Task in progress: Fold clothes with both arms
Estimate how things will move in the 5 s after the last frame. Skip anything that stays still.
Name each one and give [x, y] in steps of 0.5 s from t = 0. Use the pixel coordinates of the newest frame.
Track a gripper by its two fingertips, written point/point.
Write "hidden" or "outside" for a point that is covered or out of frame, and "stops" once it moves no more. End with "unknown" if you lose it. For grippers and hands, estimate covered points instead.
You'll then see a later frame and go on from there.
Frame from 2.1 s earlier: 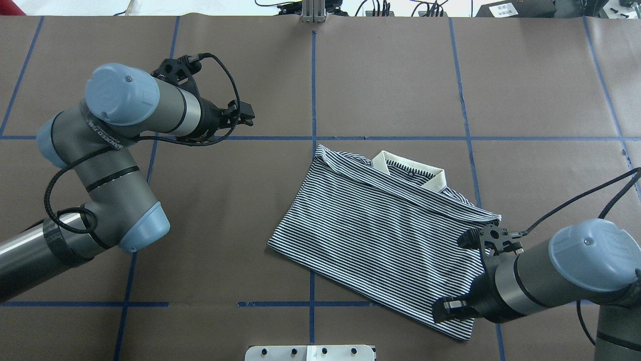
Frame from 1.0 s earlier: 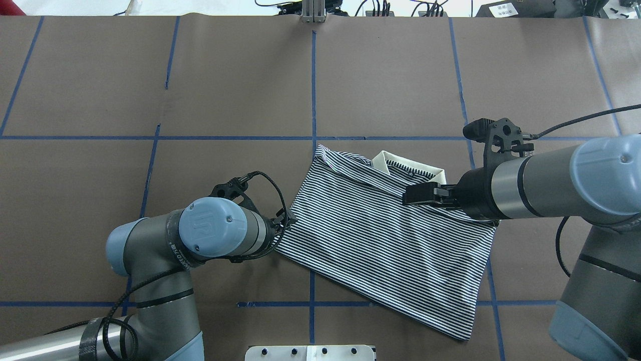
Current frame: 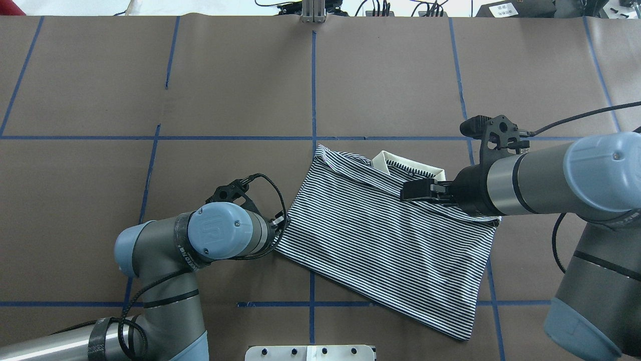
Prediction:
striped shirt with cream collar: [387, 237] [387, 237] [386, 235] [361, 222] [331, 201] [318, 180] [313, 173] stops
robot's left gripper: [265, 241]/[279, 231] [275, 235]/[275, 235] [269, 218]/[269, 218] [249, 175]/[249, 175] [246, 119]/[246, 119] [263, 79]/[264, 79] [265, 74]/[273, 72] [251, 67]/[280, 59] [224, 84]/[258, 76] [209, 93]/[245, 86] [208, 95]/[244, 88]
robot's right gripper: [402, 196]/[442, 201] [403, 196]/[442, 201] [404, 196]/[444, 201] [404, 196]/[443, 201] [402, 196]/[441, 201] [402, 197]/[441, 202] [401, 199]/[440, 203] [401, 194]/[440, 198] [375, 191]/[415, 191] [355, 211]/[393, 207] [354, 234]/[391, 228]

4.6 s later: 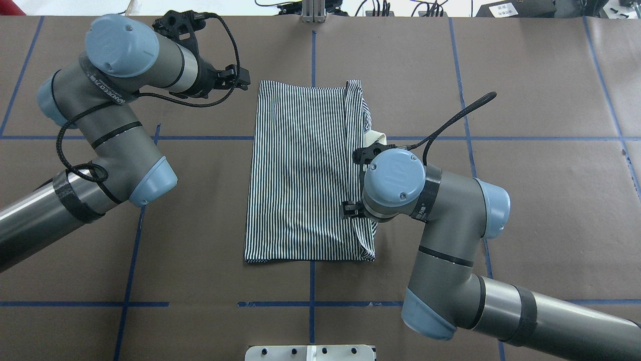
robot's right gripper: [355, 215]/[393, 211] [354, 235]/[391, 229] [356, 238]/[393, 231] [362, 239]/[399, 232] [379, 237]/[416, 229] [400, 234]/[439, 226] [363, 200]/[401, 190] [340, 193]/[375, 182] [350, 195]/[384, 184] [361, 196]/[395, 185] [386, 191]/[421, 180]

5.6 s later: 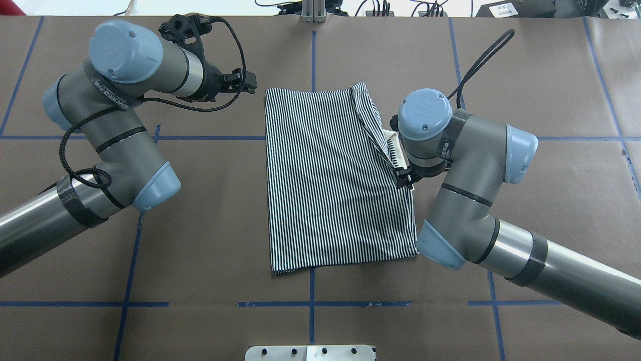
robot's right gripper: [411, 185]/[447, 172] [370, 157]/[404, 144] [364, 150]/[397, 136] [370, 145]/[402, 131] [369, 144]/[400, 130] [370, 143]/[402, 130] [377, 138]/[409, 124] [390, 130]/[421, 115] [418, 108]/[449, 91] [370, 93]/[402, 77] [349, 98]/[379, 83]

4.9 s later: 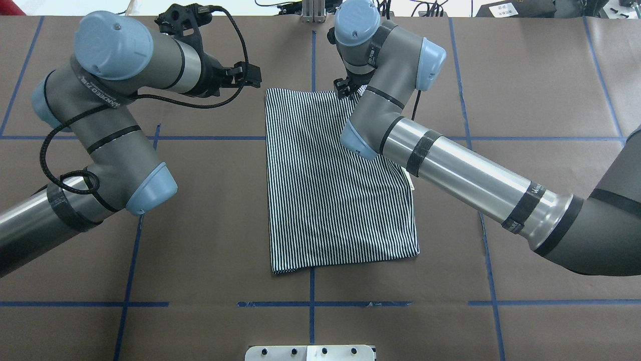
robot's left gripper: [220, 91]/[257, 83] [220, 91]/[257, 83] [220, 91]/[257, 84] [220, 92]/[257, 84] [223, 95]/[259, 87] [238, 157]/[273, 139] [255, 235]/[288, 212] [265, 268]/[296, 244] [268, 271]/[295, 250] [270, 273]/[295, 254] [278, 267]/[286, 261]
robot's right gripper: [352, 97]/[382, 81] [351, 101]/[380, 85] [358, 96]/[387, 81] [384, 84]/[413, 67] [391, 76]/[421, 58] [396, 97]/[430, 83] [419, 130]/[456, 125] [423, 134]/[462, 133] stops

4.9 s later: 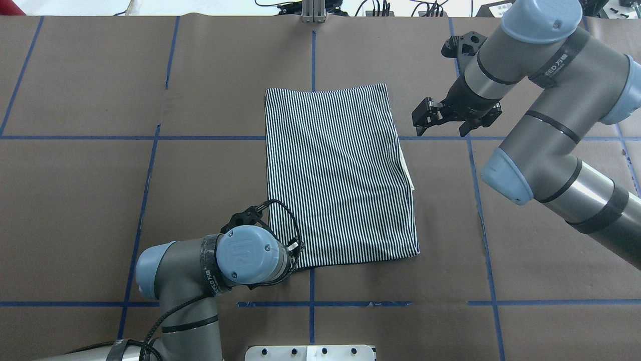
robot's left gripper: [274, 271]/[291, 258] [282, 264]/[283, 263] [279, 265]/[280, 264] [280, 264]/[281, 263] [283, 263]/[284, 262] stops
robot's right gripper: [419, 133]/[458, 133] [418, 132]/[458, 133] [397, 151]/[437, 164] [363, 197]/[396, 222] [358, 227]/[387, 254] [367, 233]/[395, 260] [370, 234]/[397, 260] [370, 238]/[391, 258] [369, 239]/[387, 256] [371, 243]/[376, 248] [369, 244]/[371, 246]

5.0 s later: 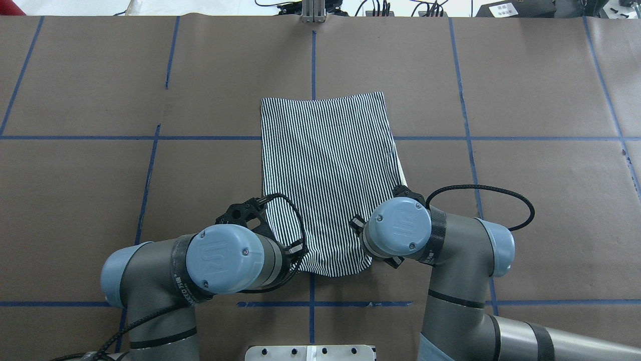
striped shirt with cream collar: [332, 186] [326, 200] [319, 217] [317, 204] [317, 189] [317, 185] [314, 175] [312, 166] stops
robot's left gripper: [286, 264]/[288, 263] [283, 279]/[284, 278] [275, 300]/[277, 299] [264, 267]/[265, 266] [259, 216]/[260, 215] [254, 196]/[256, 196] [256, 146]/[257, 145] [204, 81]/[225, 66] [191, 87]/[223, 65] [180, 98]/[214, 77] [177, 101]/[211, 80]
robot's right gripper: [369, 244]/[371, 246] [360, 256]/[362, 258] [351, 279]/[354, 282] [350, 232]/[353, 235] [344, 191]/[347, 193] [341, 171]/[343, 173] [336, 140]/[338, 142] [344, 93]/[361, 110] [342, 88]/[370, 110] [342, 123]/[375, 132] [353, 130]/[387, 129]

